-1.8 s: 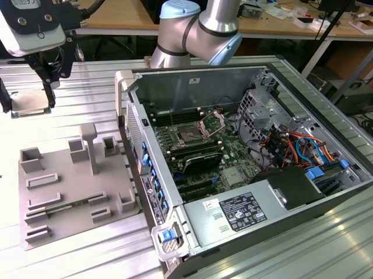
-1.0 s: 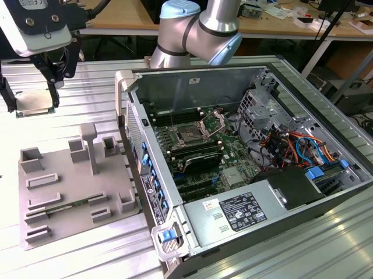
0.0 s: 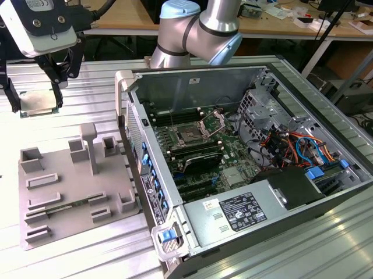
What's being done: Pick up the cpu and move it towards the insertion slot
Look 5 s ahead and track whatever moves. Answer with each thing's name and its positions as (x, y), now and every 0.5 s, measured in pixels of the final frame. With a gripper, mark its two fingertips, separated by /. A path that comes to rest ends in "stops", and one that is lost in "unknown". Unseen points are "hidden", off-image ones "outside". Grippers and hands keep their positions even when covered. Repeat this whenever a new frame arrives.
square silver CPU: (38, 103) (41, 103) (44, 103) (46, 103) (49, 103) (52, 103) (55, 103) (57, 103) (60, 103) (63, 103) (65, 103)
gripper: (57, 100)/(21, 104) (59, 100)/(24, 104) (62, 100)/(26, 104) (64, 100)/(29, 104) (67, 100)/(32, 104) (69, 100)/(34, 104) (72, 99)/(38, 104) (74, 99)/(40, 104) (77, 99)/(43, 104) (79, 99)/(46, 104) (82, 99)/(49, 104)

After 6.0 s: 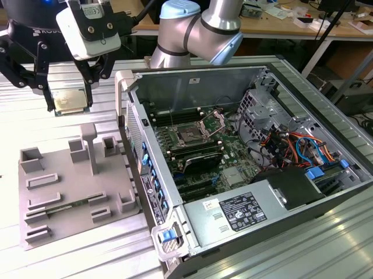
square silver CPU: (71, 102) (73, 102) (76, 102) (78, 102) (80, 102) (82, 102) (84, 102) (86, 102) (88, 102) (90, 102) (92, 102)
gripper: (87, 99)/(54, 104) (89, 99)/(57, 104) (91, 99)/(59, 104) (94, 99)/(62, 104) (96, 99)/(64, 104) (98, 99)/(67, 104) (100, 99)/(69, 104) (102, 100)/(71, 104) (103, 100)/(73, 104) (105, 100)/(74, 104) (107, 100)/(76, 104)

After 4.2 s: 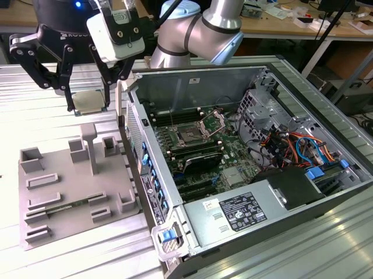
square silver CPU: (89, 102) (91, 102) (93, 102) (94, 102) (96, 102) (97, 102) (99, 103) (100, 103) (102, 103) stops
gripper: (104, 100)/(73, 104) (106, 100)/(75, 104) (107, 100)/(77, 104) (109, 100)/(79, 104) (110, 100)/(80, 104) (112, 100)/(82, 104) (113, 100)/(84, 104) (115, 100)/(85, 104) (116, 100)/(87, 104) stops

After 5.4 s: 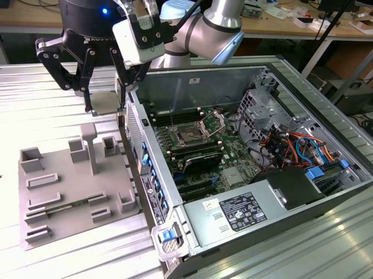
square silver CPU: (105, 103) (107, 103) (108, 103) (109, 103) (116, 104) (121, 104) (123, 104) (124, 104) (125, 104) (127, 104) (128, 104)
gripper: (119, 100)/(90, 105) (121, 101)/(92, 105) (122, 101)/(93, 105) (123, 101)/(94, 105) (131, 102)/(104, 106) (133, 102)/(106, 106) (135, 101)/(108, 106) (136, 101)/(110, 105) (138, 101)/(111, 105) (139, 101)/(113, 105) (141, 101)/(114, 105)

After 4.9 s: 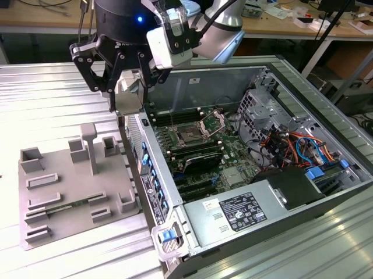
square silver CPU: (128, 104) (129, 104) (130, 104) (131, 104) (132, 104) (133, 104) (134, 104) stops
gripper: (140, 101)/(114, 105) (141, 101)/(115, 105) (142, 101)/(116, 105) (143, 101)/(117, 105) (145, 101)/(118, 105) (145, 101)/(119, 105) (146, 102)/(120, 105) (147, 102)/(121, 106) stops

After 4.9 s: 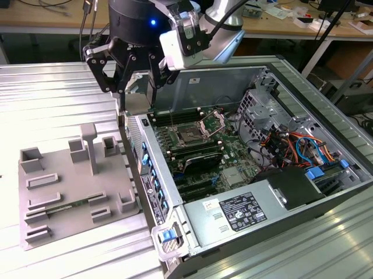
square silver CPU: (137, 104) (138, 104) (139, 104) (139, 104) (140, 104) (141, 104) (142, 104) (143, 104) stops
gripper: (149, 102)/(123, 106) (149, 102)/(124, 106) (150, 102)/(125, 106) (151, 102)/(125, 106) (152, 102)/(126, 106) (152, 102)/(127, 106) (153, 102)/(128, 106) (154, 102)/(129, 106) (155, 102)/(130, 106) stops

